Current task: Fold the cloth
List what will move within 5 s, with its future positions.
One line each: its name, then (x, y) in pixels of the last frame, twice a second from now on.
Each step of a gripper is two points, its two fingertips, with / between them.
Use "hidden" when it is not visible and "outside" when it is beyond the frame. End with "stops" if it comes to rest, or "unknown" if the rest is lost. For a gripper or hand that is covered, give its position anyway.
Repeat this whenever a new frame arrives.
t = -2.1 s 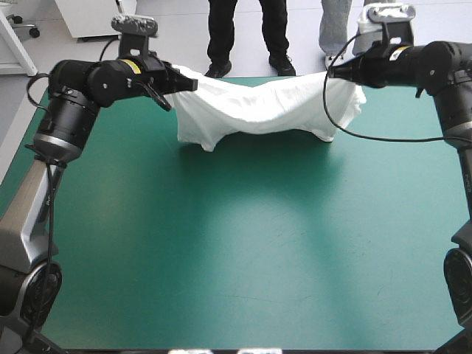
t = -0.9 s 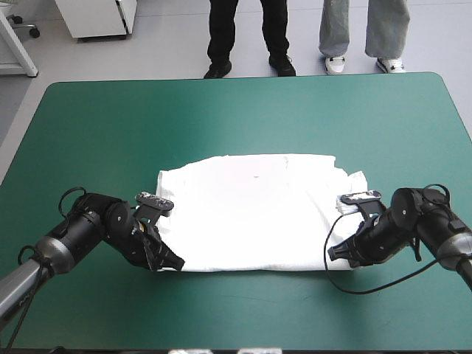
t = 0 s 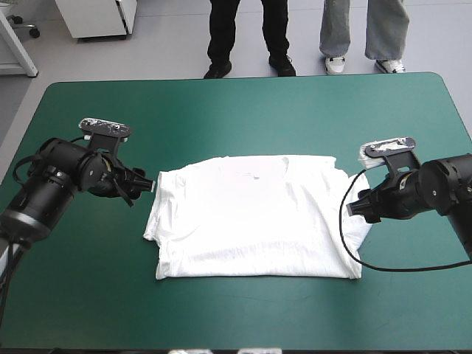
left gripper: (143, 175)/(129, 195) (164, 184)/(152, 203) (163, 205)/(156, 225) (159, 218)/(157, 222) (165, 215)/(163, 218) (201, 222)/(198, 224) (210, 216)/(202, 223) (215, 175)/(201, 197) (209, 167)/(195, 192) (205, 163)/(191, 190) (202, 165)/(188, 191)
right gripper: (361, 196)/(371, 221) (361, 197)/(373, 223) (364, 198)/(375, 224) (364, 198)/(376, 224) (365, 198)/(376, 225) (366, 196)/(377, 222) (367, 185)/(377, 210) (352, 185)/(361, 205) (354, 195)/(360, 206) (338, 205)/(341, 211) (301, 207)/(305, 213)

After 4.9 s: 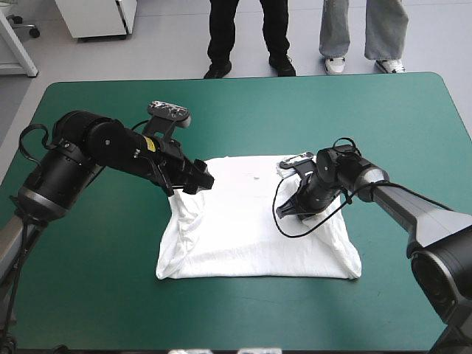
white cloth shirt: (257, 218) (257, 218) (257, 218) (257, 218) (257, 218) (257, 218) (257, 218) (257, 218) (258, 218) (259, 213) (258, 198)
left gripper: (204, 166)/(190, 192) (195, 164)/(180, 190) (181, 188)/(167, 213) (183, 217)/(166, 236) (185, 246)/(165, 258) (186, 268)/(166, 275) (183, 270)/(171, 274) (180, 272)/(175, 274) (178, 270)/(175, 271) (178, 250)/(175, 251) (176, 203)/(173, 205)
right gripper: (302, 215)/(304, 218) (300, 180)/(313, 197) (347, 163)/(359, 189) (355, 190)/(367, 216) (364, 217)/(375, 243) (367, 240)/(378, 264) (354, 252)/(363, 269) (342, 264)/(349, 273) (344, 265)/(348, 270) (346, 250)/(348, 252) (343, 207)/(346, 209)

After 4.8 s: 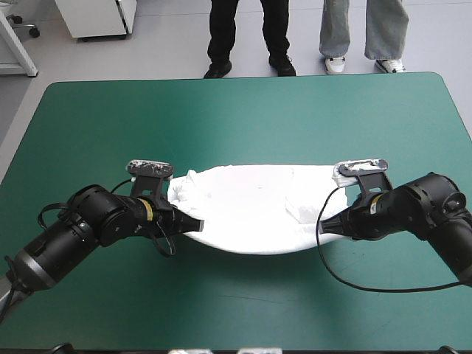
white cloth shirt: (258, 206) (257, 186) (257, 184) (257, 185) (257, 185) (257, 185) (257, 185) (257, 185) (257, 185) (255, 185) (253, 184)
left gripper: (178, 227)/(176, 229) (172, 173)/(169, 174) (183, 168)/(179, 169) (183, 168)/(170, 171) (190, 165)/(172, 168) (215, 175)/(207, 178) (241, 183)/(238, 185) (252, 189)/(250, 191) stops
right gripper: (346, 231)/(348, 233) (340, 177)/(342, 179) (323, 165)/(328, 169) (323, 163)/(333, 176) (345, 149)/(355, 170) (375, 142)/(380, 166) (382, 141)/(385, 165) (356, 157)/(357, 176) (335, 172)/(333, 190) (324, 178)/(324, 188) (315, 182)/(315, 185)

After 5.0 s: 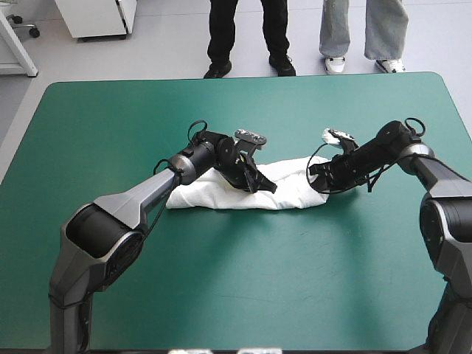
white cloth shirt: (253, 184) (256, 180) (252, 179) (221, 178) (206, 193) (205, 194) (205, 194) (202, 194) (234, 187) (321, 188) (381, 202)
left gripper: (253, 189)/(251, 191) (253, 189)/(251, 191) (230, 156)/(228, 158) (171, 139)/(169, 141) (168, 139)/(165, 141) (159, 138)/(157, 140) (148, 136)/(146, 138) stops
right gripper: (314, 183)/(315, 187) (321, 168)/(321, 171) (309, 162)/(310, 166) (233, 157)/(233, 163) (211, 157)/(209, 172) (258, 141)/(256, 158) (256, 166)/(253, 184) (237, 183)/(235, 196) (271, 185)/(272, 189) (360, 196)/(361, 200) (417, 210)/(418, 219)

